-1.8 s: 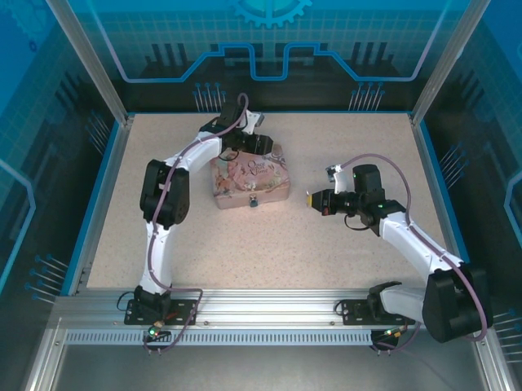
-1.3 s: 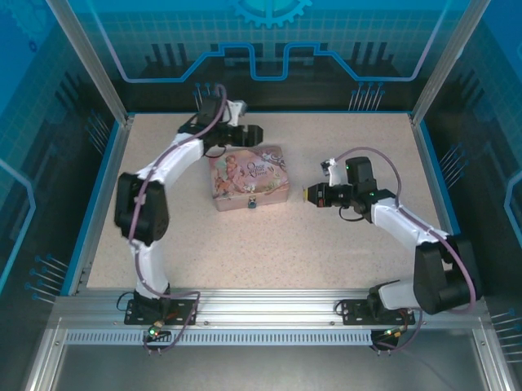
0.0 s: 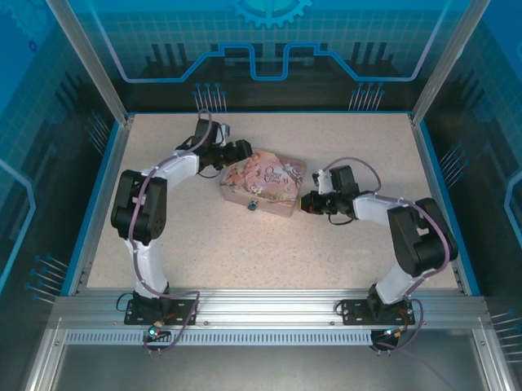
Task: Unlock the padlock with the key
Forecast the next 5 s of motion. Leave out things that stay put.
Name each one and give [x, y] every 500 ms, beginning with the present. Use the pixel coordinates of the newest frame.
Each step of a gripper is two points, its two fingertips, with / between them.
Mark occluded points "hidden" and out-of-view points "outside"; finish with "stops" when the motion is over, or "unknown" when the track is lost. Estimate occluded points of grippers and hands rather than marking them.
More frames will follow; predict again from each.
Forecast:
pink tin box: [263, 182] [269, 182] [269, 182] [269, 182] [269, 182] [270, 182] [272, 182] stops
small blue padlock: [252, 206] [258, 207] [256, 206] [258, 207] [258, 207] [259, 207] [261, 207] [261, 207] [261, 207] [263, 206] [266, 203]
small metal key: [300, 200] [319, 197] [294, 185] [281, 185] stops
robot's left gripper: [233, 160]/[250, 153] [217, 156]/[237, 149] [228, 190]/[243, 190] [245, 203]/[257, 201] [250, 205]/[262, 205] [251, 202]/[263, 203] [259, 205]/[267, 206] [259, 205]/[267, 205] [259, 206]/[266, 205] [261, 208]/[267, 207] [262, 202]/[269, 201]
robot's right gripper: [300, 204]/[300, 204] [320, 203]/[320, 203] [286, 186]/[286, 186] [282, 191]/[282, 191] stops

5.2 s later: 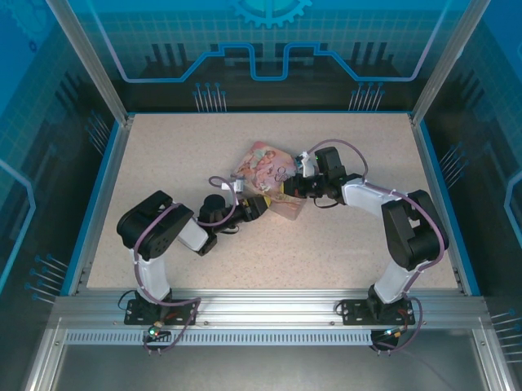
robot's left gripper: [262, 202]/[269, 200] [262, 200]/[270, 198] [258, 203]/[267, 200] [256, 204]/[265, 201] [247, 198]/[259, 194] [254, 194]/[264, 191] [261, 197]/[271, 195] [267, 200]/[275, 198] [268, 201]/[276, 199] stops

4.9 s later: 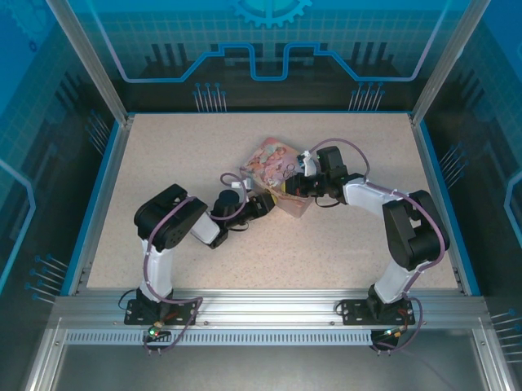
small blue padlock: [273, 200] [273, 199] [274, 194] [276, 191] [278, 191] [281, 191] stops
small metal key: [283, 183] [286, 186] [293, 196] [294, 201] [291, 200] [288, 200] [288, 198] [287, 197] [287, 196] [287, 195] [289, 200]
robot's left gripper: [270, 201]/[276, 199] [270, 202]/[275, 201] [270, 199]/[274, 196] [277, 194]/[279, 191] [279, 196]/[282, 194] stops
robot's right gripper: [283, 188]/[283, 188] [286, 190]/[286, 190] [297, 199]/[297, 199] [295, 215]/[295, 215] [292, 205]/[292, 205] [290, 207]/[290, 207] [289, 206]/[289, 206] [289, 203]/[289, 203] [288, 201]/[288, 201] [287, 198]/[288, 198] [293, 202]/[301, 198]

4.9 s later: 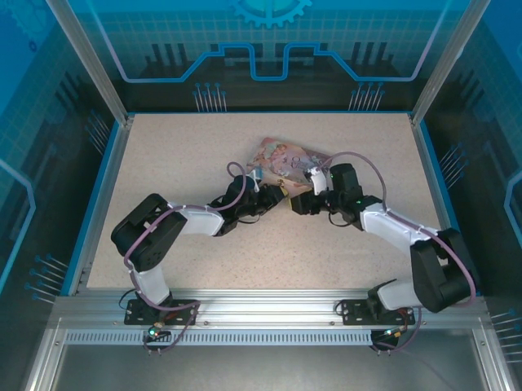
robot's left gripper: [282, 195]/[284, 193] [282, 195]/[284, 194] [282, 195]/[284, 194] [282, 195]/[284, 193] [281, 194]/[283, 193] [282, 194]/[284, 192] [282, 194]/[284, 192] [283, 191]/[285, 190] [285, 192]/[287, 190] [270, 195]/[277, 187] [279, 203]/[287, 194]

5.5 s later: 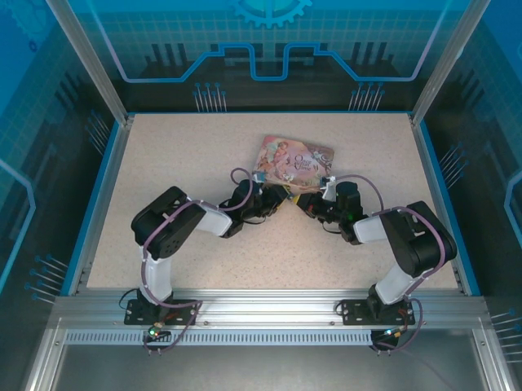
small blue padlock: [290, 195] [290, 195] [290, 193] [291, 195] [287, 193] [279, 191] [274, 189] stops
small metal key: [294, 199] [294, 198] [294, 197] [294, 199] [290, 199] [281, 198] [275, 197] [277, 194] stops
robot's left gripper: [285, 197]/[288, 193] [287, 197]/[290, 193] [288, 193]/[289, 192] [289, 195]/[290, 194] [288, 195]/[289, 194] [273, 190]/[273, 189] [273, 189]/[274, 188] [275, 185]/[276, 184] stops
robot's right gripper: [294, 200]/[294, 200] [294, 200]/[294, 200] [294, 198]/[295, 200] [298, 202]/[302, 206] [290, 215]/[307, 206] [288, 204]/[306, 179] [285, 212]/[287, 191] [279, 200]/[280, 189] [280, 192]/[281, 185] stops

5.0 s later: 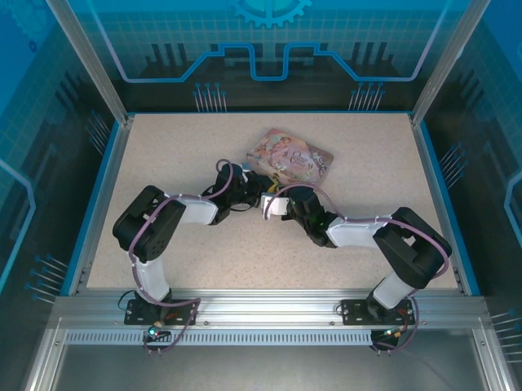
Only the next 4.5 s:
pink tin box: [290, 163] [290, 163] [290, 161] [290, 163] [288, 168] [285, 171] [285, 171] [283, 173] [279, 170] [262, 154]
small blue padlock: [275, 187] hidden hidden [274, 190] [273, 195] [270, 196] [268, 197] [266, 197] [264, 194] [261, 183]
small metal key: [277, 192] hidden hidden [276, 198] [274, 202] [271, 204] [269, 206] [267, 207] [265, 204] [261, 192]
robot's left gripper: [275, 185]/[275, 184] [275, 183]/[275, 182] [276, 182]/[276, 181] [276, 184]/[276, 183] [271, 194]/[272, 193] [267, 196]/[268, 195] [262, 200]/[267, 198] [247, 189]/[264, 185] [217, 165]/[234, 155] [211, 161]/[226, 149]
robot's right gripper: [280, 189]/[280, 189] [280, 188]/[280, 188] [281, 187]/[281, 187] [282, 198]/[293, 188] [311, 183]/[334, 180] [302, 172]/[327, 171] [305, 177]/[330, 174] [302, 178]/[329, 177] [298, 173]/[320, 181] [282, 137]/[301, 143]

